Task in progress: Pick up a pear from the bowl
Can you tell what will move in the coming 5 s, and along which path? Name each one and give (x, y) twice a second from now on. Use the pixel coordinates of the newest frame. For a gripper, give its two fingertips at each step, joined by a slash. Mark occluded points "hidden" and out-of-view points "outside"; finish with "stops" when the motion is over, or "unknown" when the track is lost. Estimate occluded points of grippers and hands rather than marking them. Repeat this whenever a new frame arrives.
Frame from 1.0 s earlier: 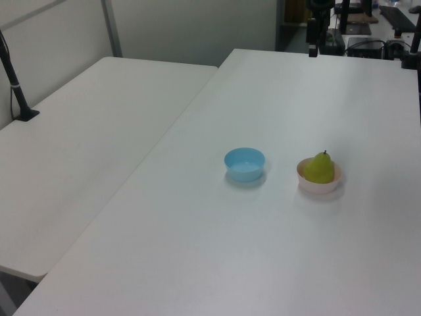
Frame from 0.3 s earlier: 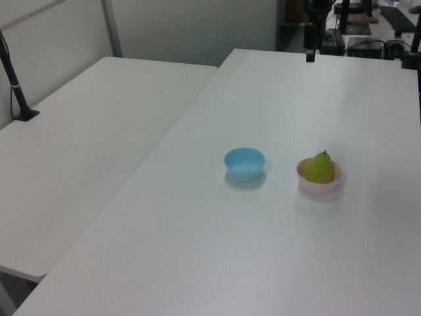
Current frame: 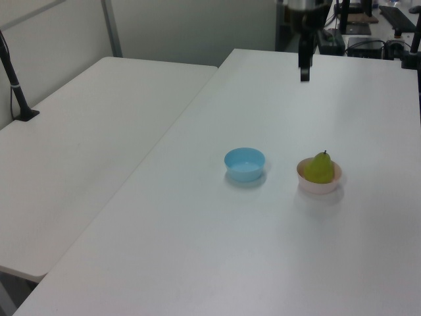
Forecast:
green pear: (320, 169) (320, 169) (320, 169) (320, 169) (321, 170) (319, 160) (317, 127) (309, 120) (300, 131) stops
black robot gripper: (305, 81)/(307, 68) (310, 152)/(312, 135) (314, 175)/(315, 158) (318, 178)/(319, 163) (319, 177)/(320, 164) (317, 168)/(318, 155) (315, 133)/(316, 122) (306, 125)/(307, 116) (295, 134)/(298, 124) (295, 115)/(298, 104) (303, 81)/(305, 70)

